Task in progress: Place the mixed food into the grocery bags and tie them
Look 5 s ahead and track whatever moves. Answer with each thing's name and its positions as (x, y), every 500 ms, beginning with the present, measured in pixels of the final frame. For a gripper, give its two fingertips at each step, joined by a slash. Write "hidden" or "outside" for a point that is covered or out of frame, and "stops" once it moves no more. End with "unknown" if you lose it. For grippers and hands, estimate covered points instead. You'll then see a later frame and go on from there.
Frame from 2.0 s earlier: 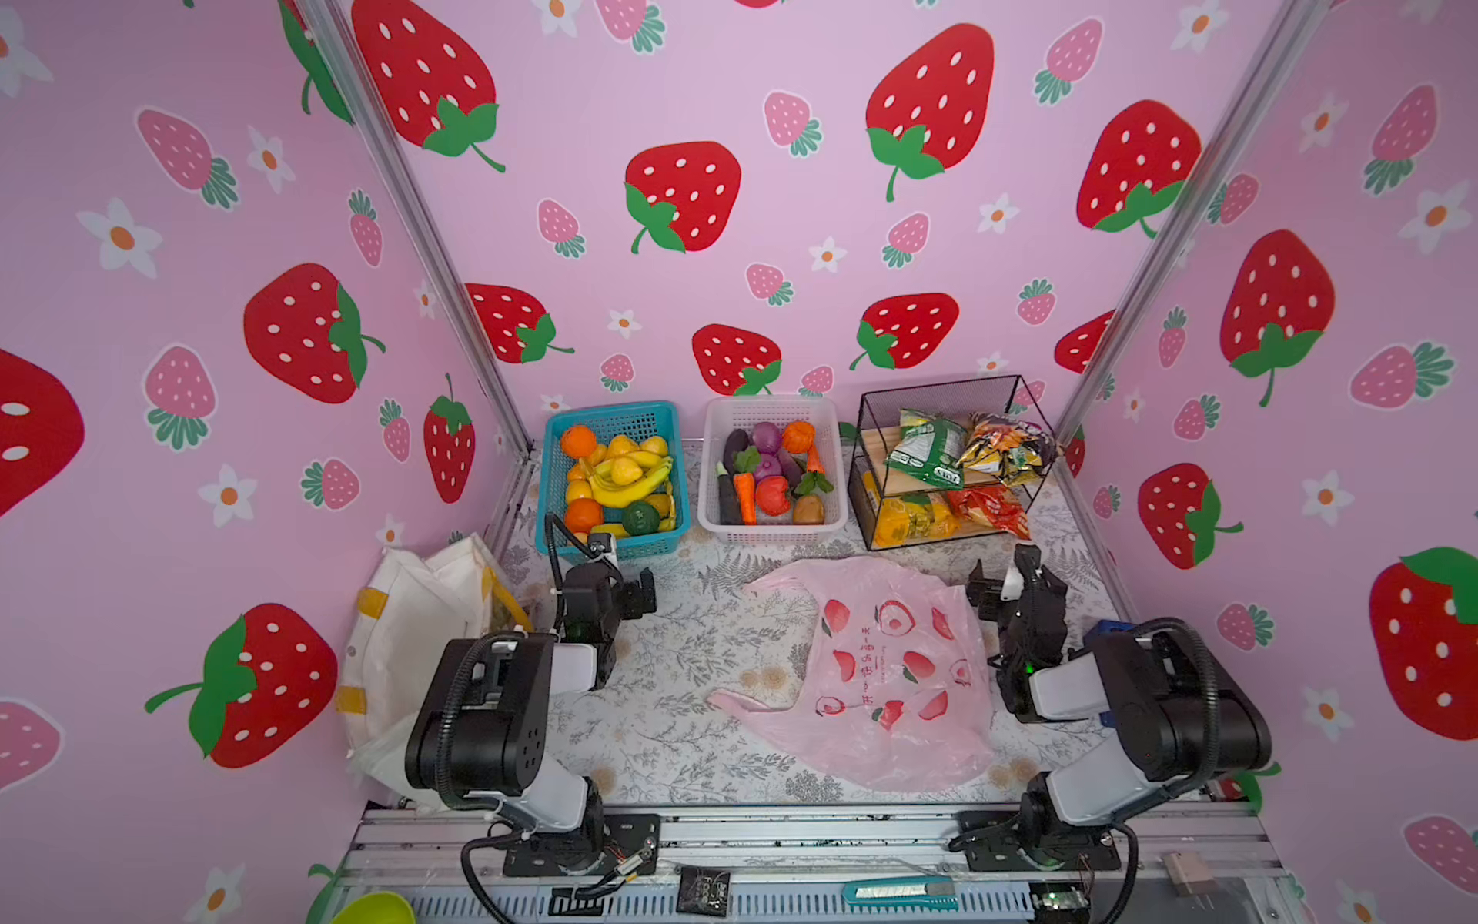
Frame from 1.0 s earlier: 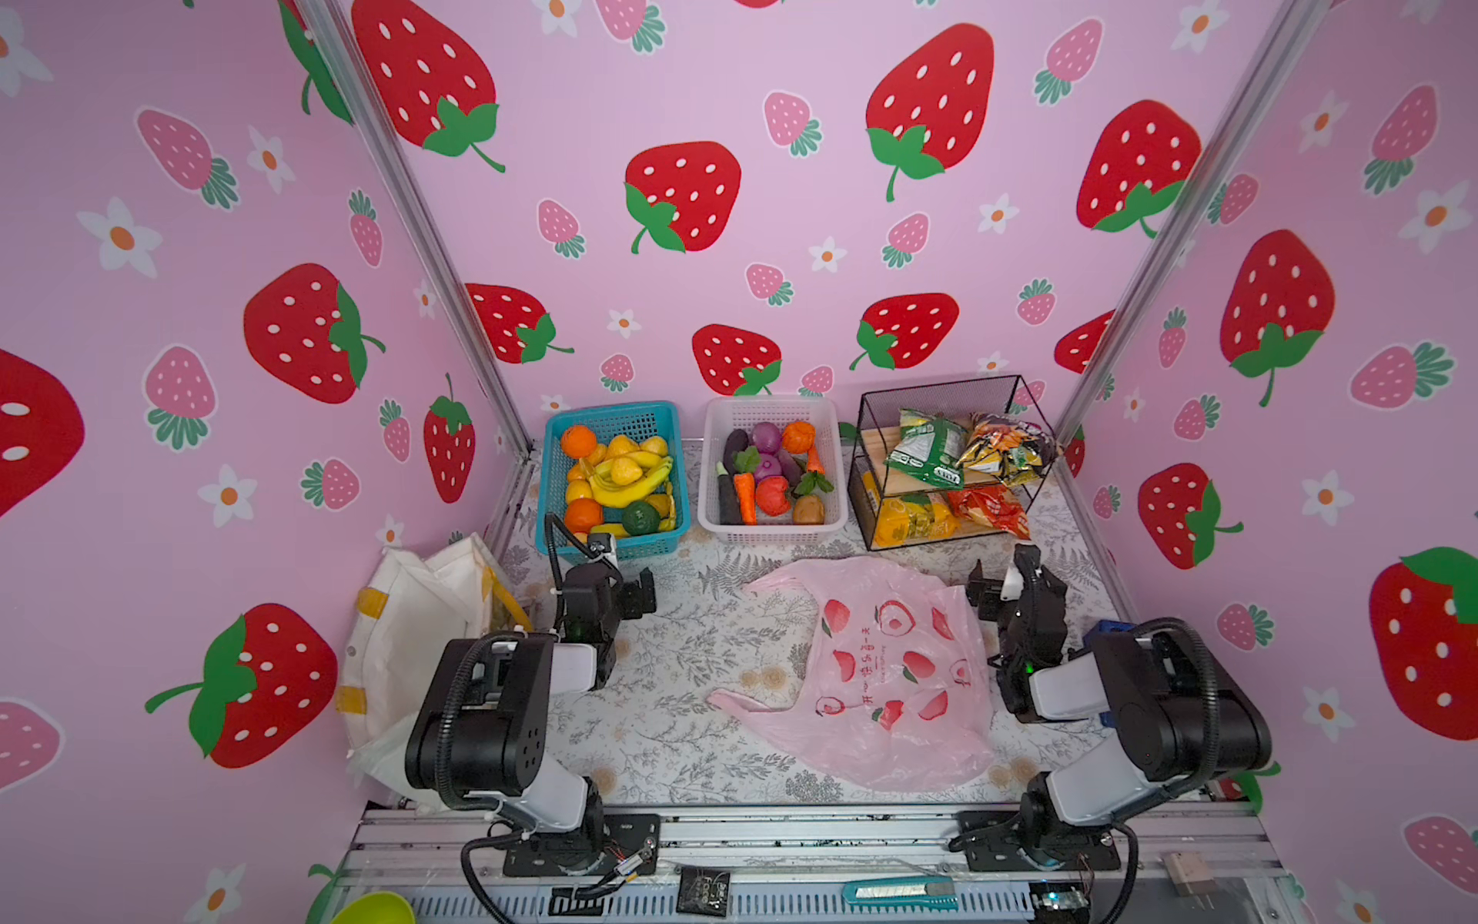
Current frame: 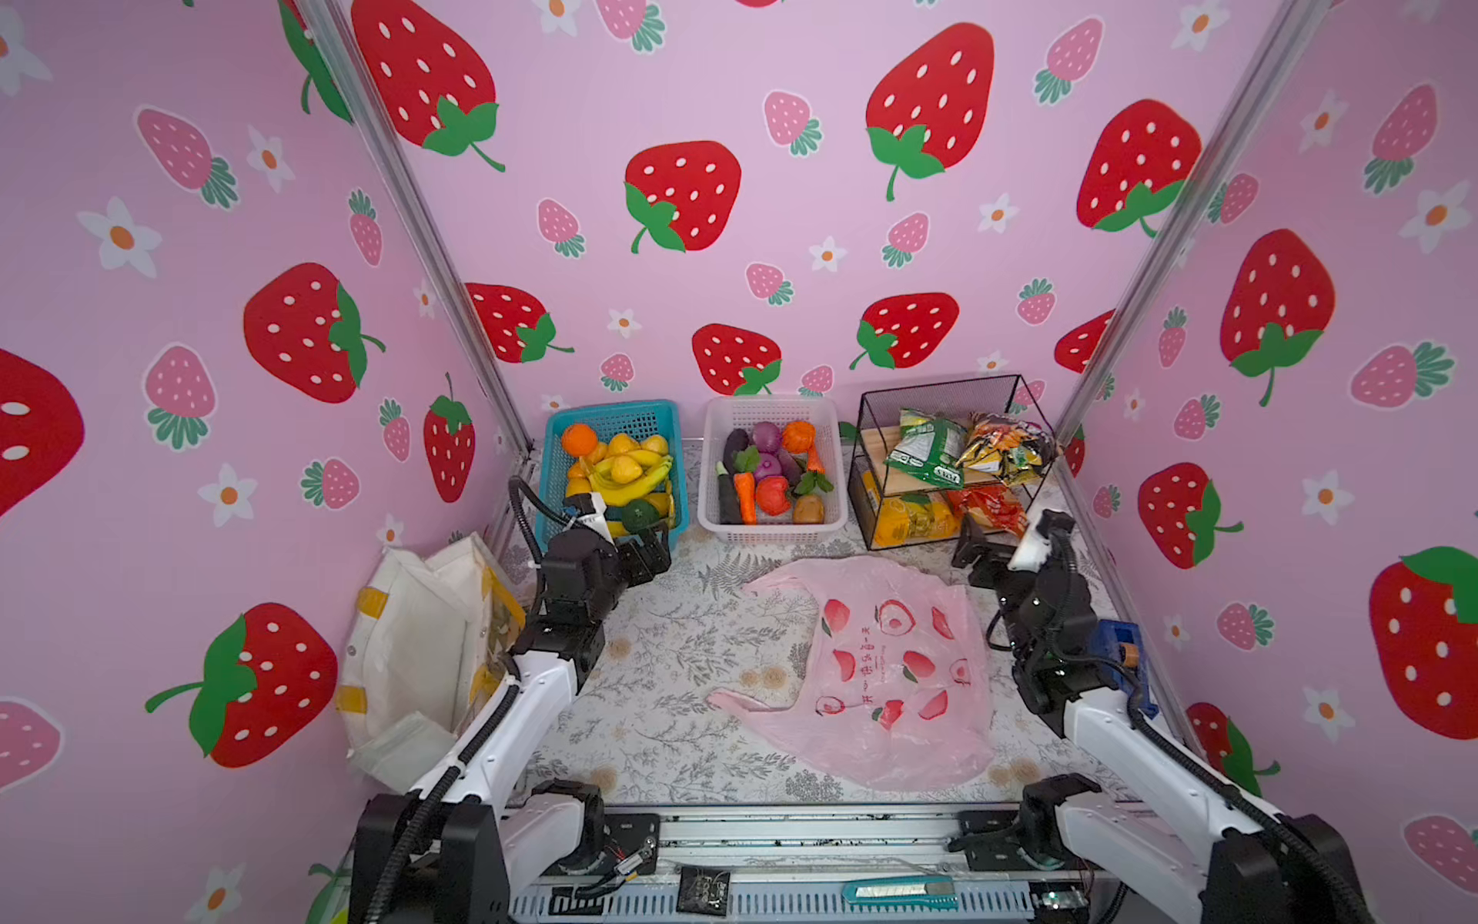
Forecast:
white tote bag with yellow handles: (432, 665) (434, 669) (434, 670) (454, 657) (513, 647) (647, 640) (700, 619) (709, 616) (711, 614) (718, 605) (744, 608)
robot's left gripper: (620, 541)/(664, 526) (551, 539)/(611, 520) (467, 619)/(516, 597) (487, 622)/(489, 621) (539, 618)/(541, 617) (670, 605)/(671, 604) (753, 583)/(755, 583) (739, 548)/(780, 552) (627, 577)/(667, 564) (684, 561)/(685, 561) (733, 556)/(733, 555)
robot's right gripper: (967, 514)/(1020, 525) (834, 563)/(880, 543) (845, 570)/(892, 551) (846, 570)/(893, 551) (850, 566)/(898, 550) (853, 556)/(903, 542) (869, 545)/(922, 535) (898, 530)/(952, 526) (874, 535)/(925, 526) (925, 496)/(979, 496) (969, 446)/(1027, 453)

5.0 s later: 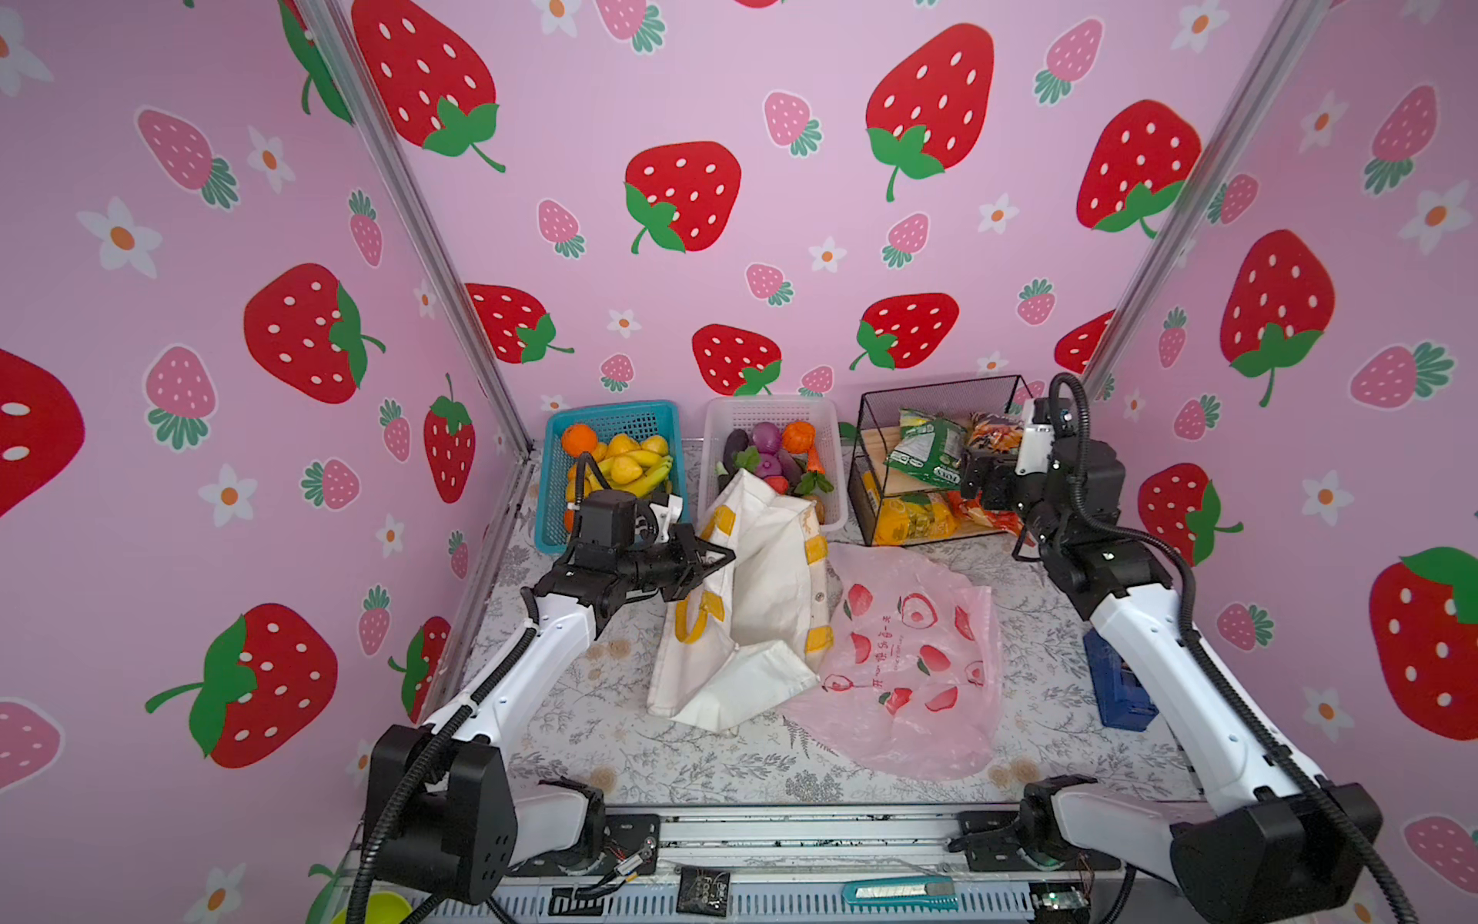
red snack packet: (988, 508) (988, 508) (987, 506) (985, 504) (982, 504) (988, 511) (1016, 534) (988, 515) (790, 541) (761, 573) (726, 595)
robot's left gripper: (733, 556)/(733, 555) (745, 553)/(745, 552) (717, 579)/(723, 570) (715, 579)/(716, 578) (714, 578)/(715, 578) (714, 578)/(714, 578) (712, 577)/(713, 576) (711, 577)/(711, 577) (708, 580)/(708, 579) (694, 582)/(704, 575) (676, 573)/(678, 572)
robot's right gripper: (969, 446)/(1027, 453) (932, 477)/(982, 479) (980, 517)/(1023, 534) (1007, 516)/(1025, 548) (1005, 504)/(1010, 532) (1016, 519)/(1016, 521) (1047, 542)/(1048, 542) (1017, 520)/(1018, 520) (819, 517)/(819, 516) (770, 549)/(770, 549) (728, 562)/(731, 560)

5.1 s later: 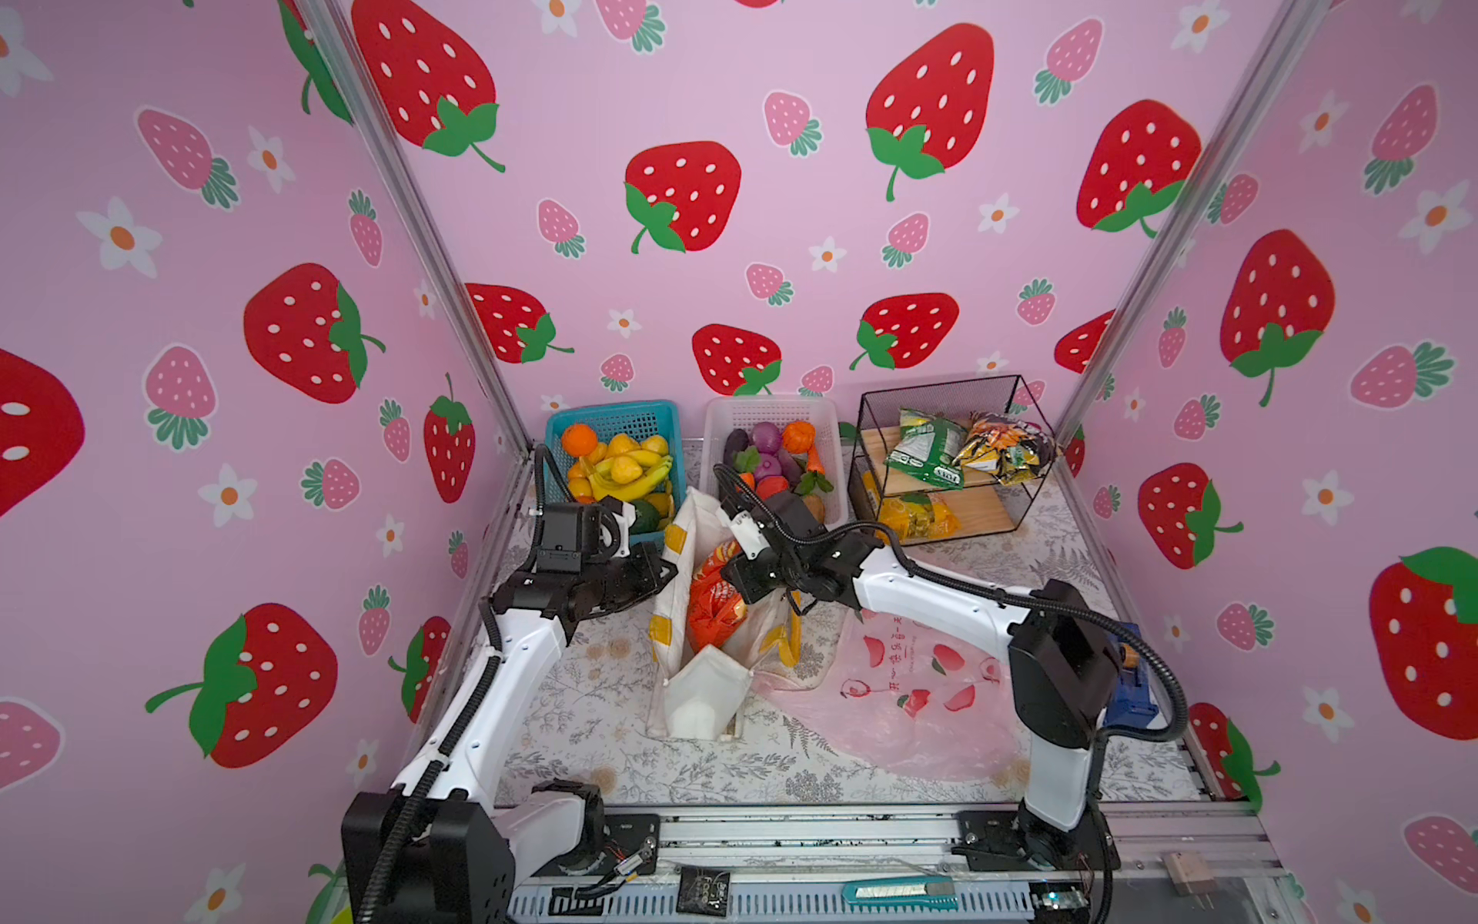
robot's right gripper: (718, 566)/(725, 563) (765, 544)/(794, 528) (938, 547)/(970, 564) (947, 512)/(971, 540) (935, 500)/(953, 528) (929, 496)/(946, 525) (935, 500)/(940, 509) (966, 512)/(967, 512) (970, 505)/(983, 530) (958, 501)/(975, 529) (971, 512)/(973, 514)

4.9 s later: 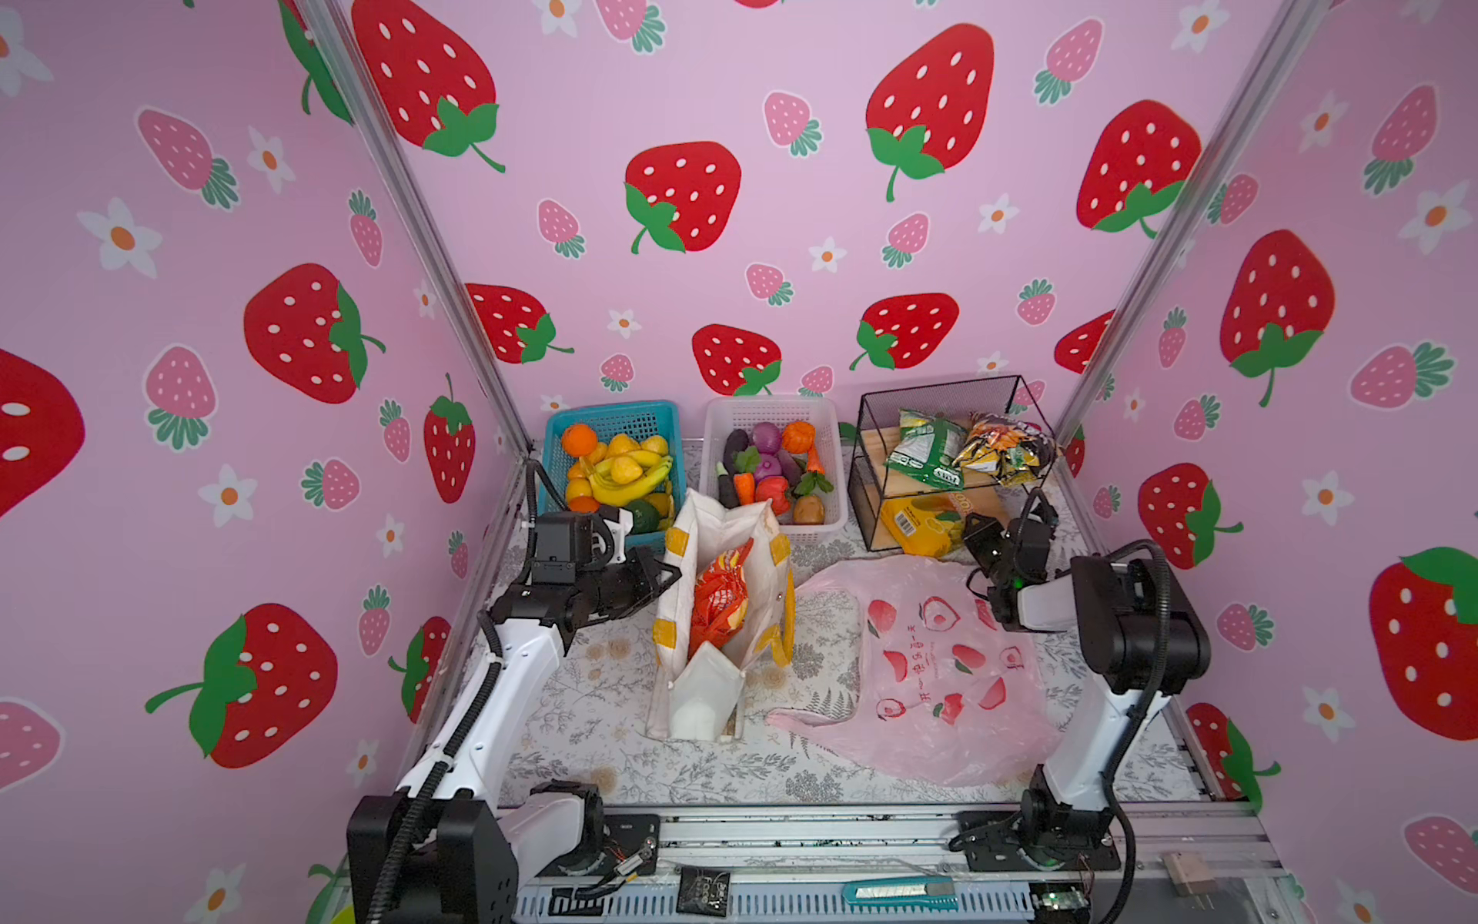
yellow snack packet: (921, 524) (923, 526) (940, 527) (965, 532) (960, 530) (887, 503) (792, 530) (729, 569) (723, 612) (711, 622) (710, 627)
robot's right gripper: (969, 512)/(972, 518) (977, 511)/(977, 511) (990, 503)/(990, 503) (1007, 497)/(1007, 497) (1010, 494)/(1010, 494) (922, 464)/(922, 464) (795, 453)/(795, 453) (732, 527)/(732, 527) (697, 583)/(697, 583) (762, 561)/(786, 548) (783, 584)/(783, 584)

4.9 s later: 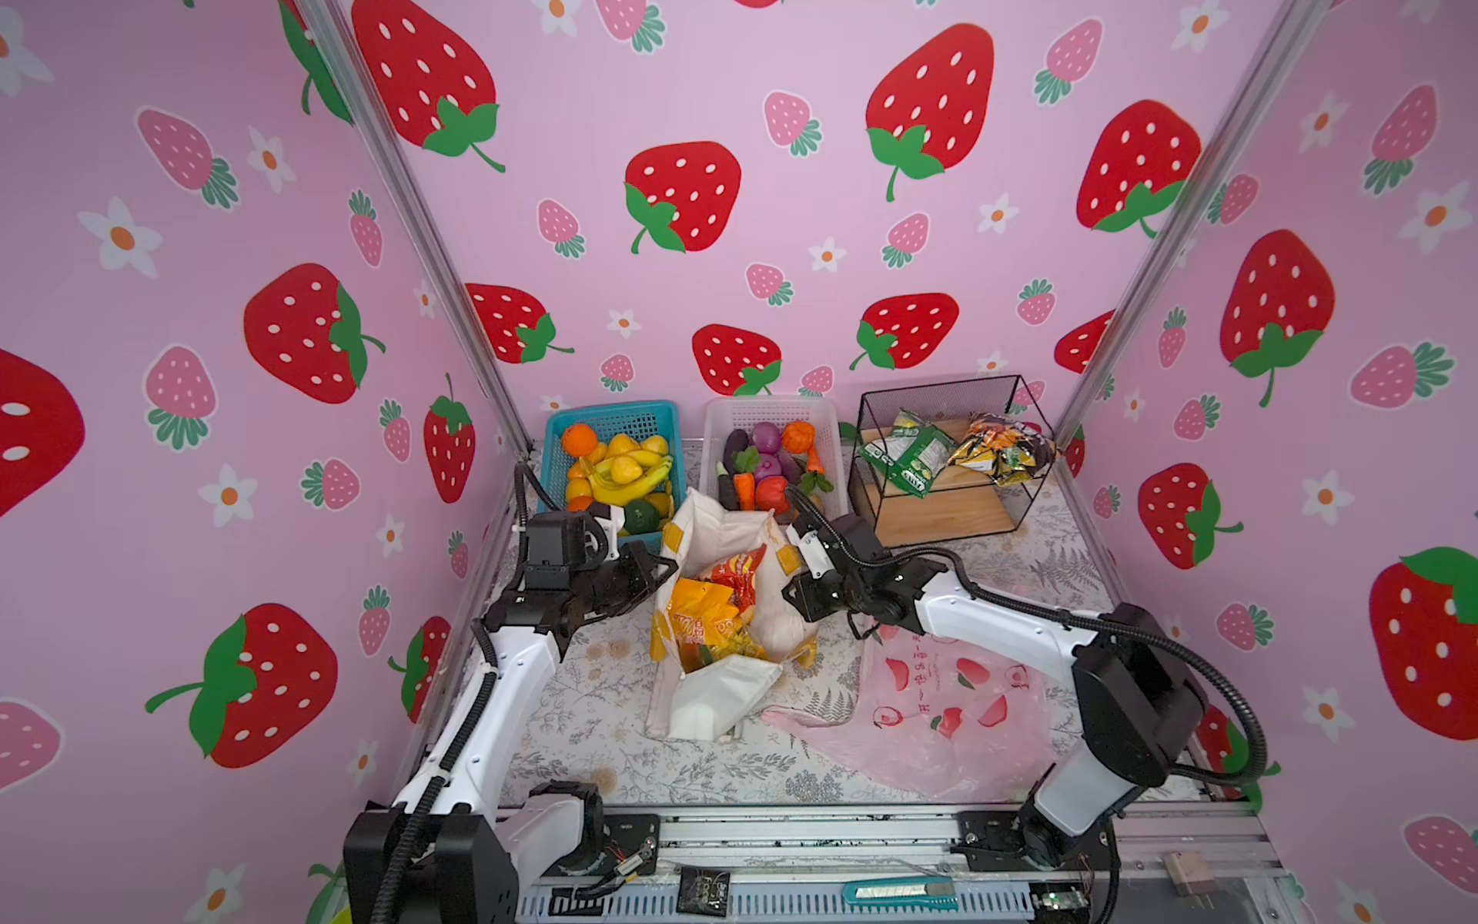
white tote bag with yellow handles: (727, 614) (721, 606) (709, 617) (692, 624) (673, 631) (639, 642) (622, 637) stops
pink plastic bag: (931, 679) (931, 679) (931, 679) (931, 679) (931, 679) (931, 679) (931, 679) (931, 679) (931, 678) (926, 660) (921, 644)
red snack packet: (730, 589) (725, 589) (717, 604) (703, 611) (686, 615) (655, 621) (647, 614) stops
yellow snack packet: (709, 624) (713, 641) (703, 656) (686, 662) (674, 670) (637, 672) (623, 662) stops
robot's left gripper: (675, 567)/(676, 566) (646, 557)/(648, 556) (649, 576)/(651, 575) (626, 575)/(628, 574) (608, 577)/(609, 576) (565, 584)/(566, 583) (532, 583)/(534, 582) (517, 567)/(542, 536) (622, 515)/(661, 502) (717, 527)/(754, 539) (784, 551)/(815, 596)
robot's right gripper: (778, 586)/(790, 583) (776, 577)/(777, 576) (751, 600)/(752, 599) (746, 594)/(747, 593) (722, 612)/(722, 612) (676, 611)/(678, 609) (685, 575)/(699, 566) (820, 556)/(861, 549) (851, 628)/(869, 626) (883, 582)/(883, 582) (889, 579)/(889, 579)

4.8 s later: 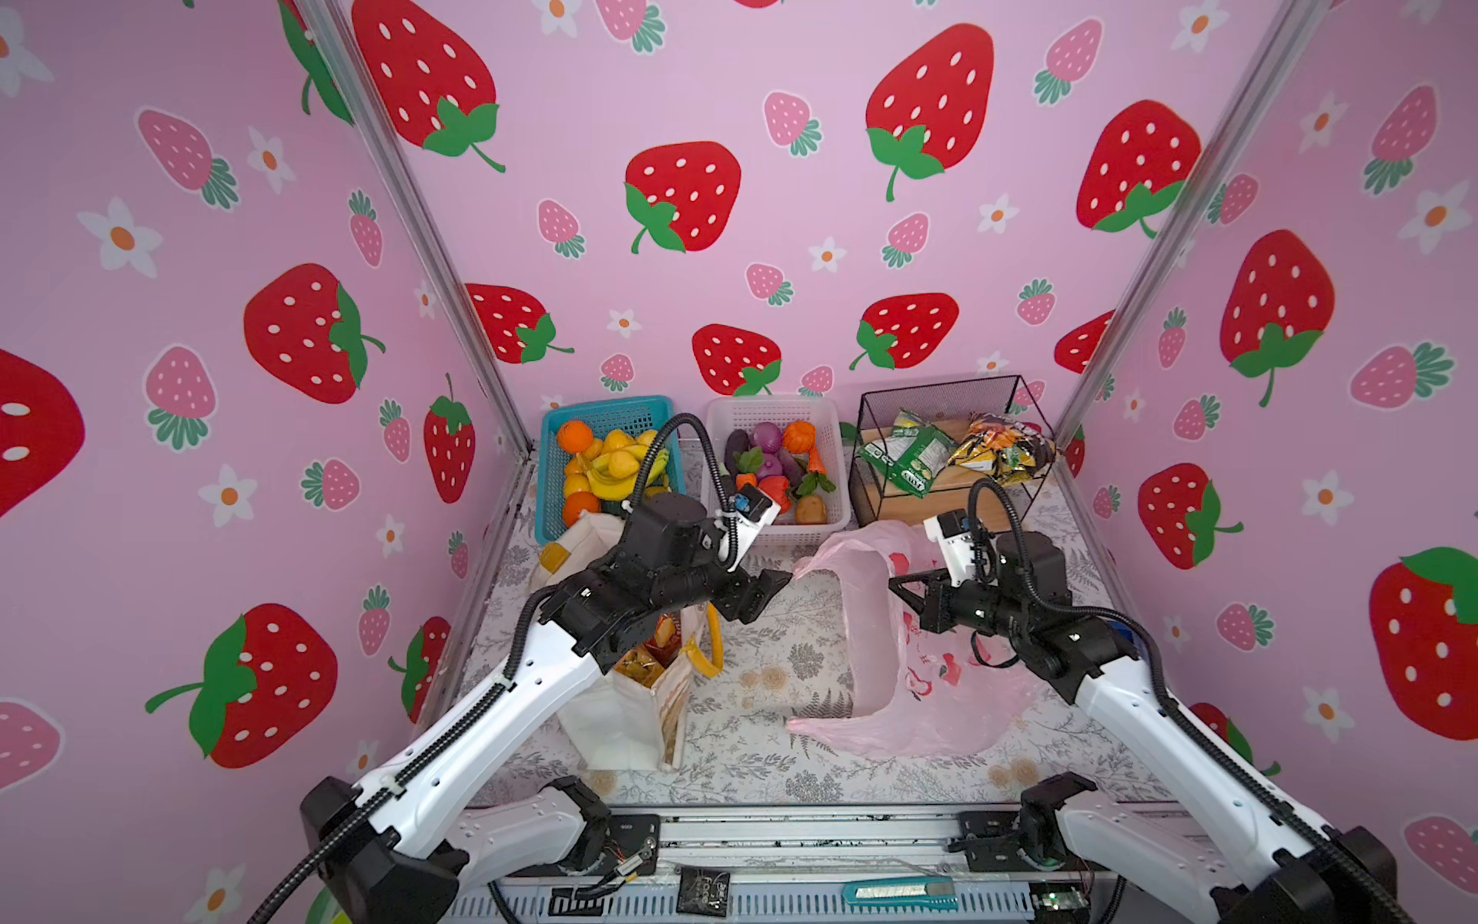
pink plastic bag: (921, 644) (921, 643) (919, 647) (910, 653) (901, 654) (897, 653) (904, 641) (880, 625) (883, 617) (884, 607) (884, 599)
robot's left gripper: (753, 542)/(790, 578) (805, 544)/(831, 583) (825, 557)/(825, 558) (829, 559)/(830, 559) (829, 560)/(829, 560) (820, 558)/(821, 558) (809, 557)/(812, 558) (741, 549)/(790, 558) (767, 589)/(812, 603) (810, 576)/(846, 586) (818, 576)/(818, 576)
robot's right gripper: (889, 580)/(889, 580) (886, 582)/(886, 582) (879, 570)/(881, 569) (857, 599)/(885, 582) (820, 648)/(858, 620) (835, 639)/(870, 621) (862, 625)/(862, 625) (875, 592)/(875, 592) (885, 578)/(885, 578) (888, 572)/(888, 572) (925, 557)/(925, 557)

